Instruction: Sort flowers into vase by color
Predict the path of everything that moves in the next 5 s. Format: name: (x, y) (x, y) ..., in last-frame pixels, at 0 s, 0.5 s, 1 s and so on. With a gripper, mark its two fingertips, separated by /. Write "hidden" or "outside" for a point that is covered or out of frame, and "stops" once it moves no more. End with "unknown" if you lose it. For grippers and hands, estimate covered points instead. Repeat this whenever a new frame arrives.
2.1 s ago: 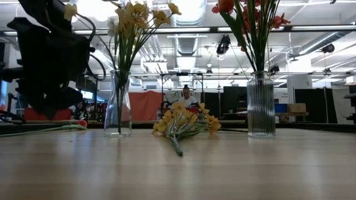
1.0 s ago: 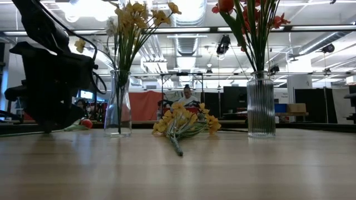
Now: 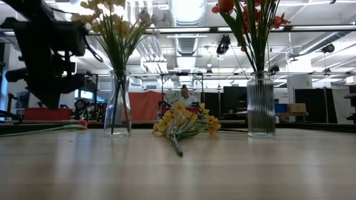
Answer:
red tulip with long stem: (49, 129) (49, 129) (49, 129) (49, 129) (52, 128) (60, 93) (72, 37) hidden hidden hidden hidden
robot's left gripper: (53, 108)/(54, 109) (49, 122)/(57, 124) (48, 128)/(53, 130) (50, 129)/(55, 132) (55, 132)/(55, 132) (64, 97)/(64, 97) (77, 38)/(77, 38) outside outside outside outside

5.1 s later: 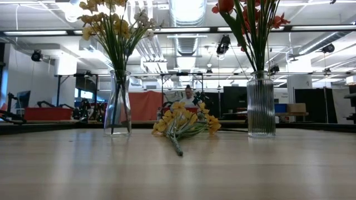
red tulip with long stem: hidden (274, 10) (277, 18) (281, 25) (285, 29) (289, 28) (293, 22) (294, 22) (300, 21) (303, 29) (314, 27)
robot's left gripper: outside outside outside outside outside (223, 20)/(233, 6) (262, 52)/(289, 44) (247, 69)/(274, 66) (242, 72)/(267, 70) (250, 46)/(278, 35) outside

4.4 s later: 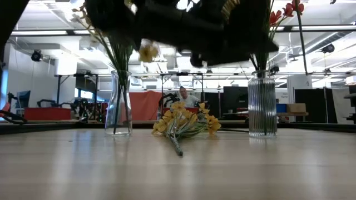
red tulip with long stem: (301, 29) (311, 28) (322, 27) (329, 26) (319, 27) (310, 28) stops
robot's left gripper: (250, 57)/(277, 50) (248, 1)/outside outside outside (281, 60)/(345, 55) (283, 75)/(334, 73) (267, 75)/(308, 75) (242, 77)/(274, 71) (248, 82)/(282, 76) (239, 90)/(280, 85) (249, 98)/(289, 94)

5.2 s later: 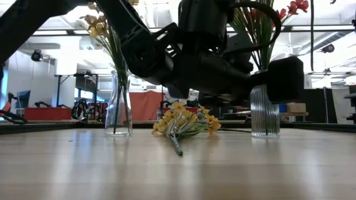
red tulip with long stem: (312, 28) (312, 28) (295, 27) (282, 28) (275, 27) (272, 27) stops
robot's left gripper: (249, 97)/(287, 95) (249, 98)/(281, 97) (251, 99)/(278, 98) (251, 99)/(278, 98) (251, 101)/(278, 100) (251, 101)/(277, 100) (251, 101)/(276, 101) stops

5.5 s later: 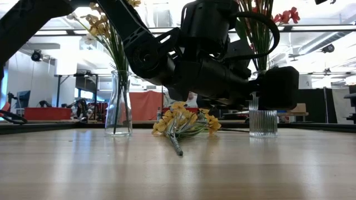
red tulip with long stem: (267, 31) (265, 35) (263, 39) (262, 46) (261, 50) (261, 51) (261, 52) (261, 53) (262, 56) stops
robot's left gripper: (252, 103)/(275, 103) (253, 103)/(275, 103) (253, 103)/(275, 103) (253, 103)/(276, 103) (253, 103)/(276, 103) (253, 103)/(276, 103) (253, 103)/(276, 103) (253, 103)/(276, 103) (253, 103)/(276, 103) (254, 100)/(277, 100) (251, 98)/(281, 97)
robot's right gripper: outside (262, 3)/(262, 3) (262, 15)/(262, 15) (259, 28)/(259, 28) (257, 35)/(258, 35) (258, 35)/(258, 35) (258, 37)/(258, 37) (257, 35)/(258, 35) (261, 18)/(262, 23) (263, 11)/(264, 19) (264, 8)/(264, 17)

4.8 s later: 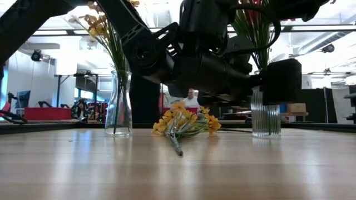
red tulip with long stem: (263, 57) (265, 58) (265, 58) (265, 58) (265, 58) (265, 58) (265, 58) (266, 58) (267, 56) (267, 52) (266, 50)
yellow flower bunch: (184, 126) (184, 126) (184, 126) (184, 126) (184, 126) (184, 126) (195, 127) (205, 90) (256, 8) hidden hidden
red flower bouquet: (263, 49) (264, 49) (265, 48) (265, 48) (265, 48) (265, 48) (265, 48) (265, 48) (267, 47) (266, 44) (265, 42)
robot's left gripper: (253, 98)/(278, 97) (251, 93)/(283, 90) (248, 74)/(281, 74) (228, 72)/(259, 64) (175, 117)/(206, 111) (164, 128)/(192, 125) (179, 144)/(193, 144) (181, 95)/(182, 95) outside outside outside
robot's right gripper: (264, 10)/(264, 19) (268, 2)/(266, 13) outside/(274, 2) outside outside outside outside outside outside outside outside/(349, 13)

